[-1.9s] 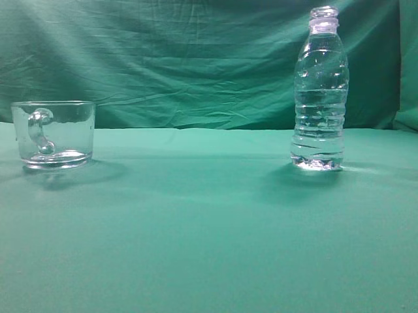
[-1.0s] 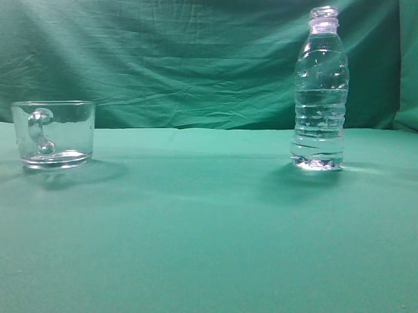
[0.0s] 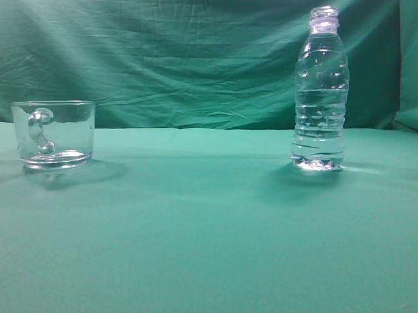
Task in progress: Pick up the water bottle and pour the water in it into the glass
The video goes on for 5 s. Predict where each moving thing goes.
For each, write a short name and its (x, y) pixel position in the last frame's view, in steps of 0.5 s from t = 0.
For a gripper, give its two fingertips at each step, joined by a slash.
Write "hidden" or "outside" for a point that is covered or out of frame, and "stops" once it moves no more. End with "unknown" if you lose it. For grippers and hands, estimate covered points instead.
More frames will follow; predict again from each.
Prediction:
clear plastic water bottle: (321, 93) (321, 93) (321, 93) (321, 93) (320, 93) (315, 93) (308, 55) (300, 2) (222, 17) (161, 47) (139, 62)
robot's right gripper: outside outside (358, 15)/(399, 22) (321, 56)/(370, 66) (280, 107)/(320, 112) (284, 116)/(307, 118) (280, 104)/(300, 105) (278, 22)/(295, 21) (215, 37)/(230, 29) (164, 73)/(176, 62) (156, 96)/(163, 81)

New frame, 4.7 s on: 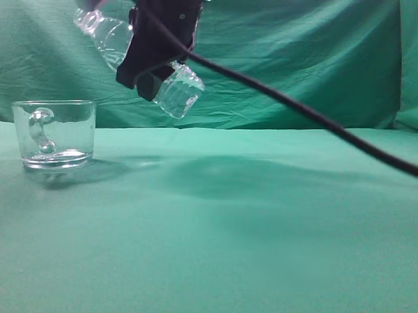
clear plastic water bottle: (140, 64) (139, 61) (137, 59) (138, 54) (140, 50) (142, 48) (144, 46) (145, 50) (160, 33) (232, 0) (325, 4)
robot's right gripper: (150, 89)/(160, 76) (158, 88)/(162, 71) (153, 82)/(154, 64) (156, 75)/(155, 57) (160, 69)/(157, 50) (160, 65)/(156, 46) (162, 65)/(158, 46) (163, 69)/(160, 50) (153, 86)/(166, 74) outside outside

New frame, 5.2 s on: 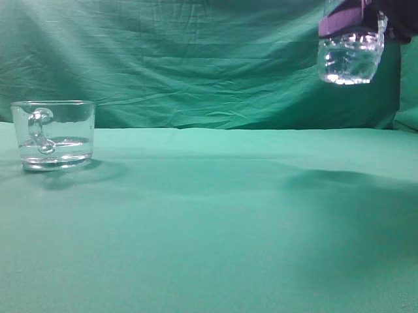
clear plastic water bottle: (355, 8) (342, 72) (336, 91) stops
robot's right gripper: (324, 25)/(340, 31) (307, 86)/(322, 90) (303, 113)/(323, 115) (294, 40)/(324, 46) outside outside stops

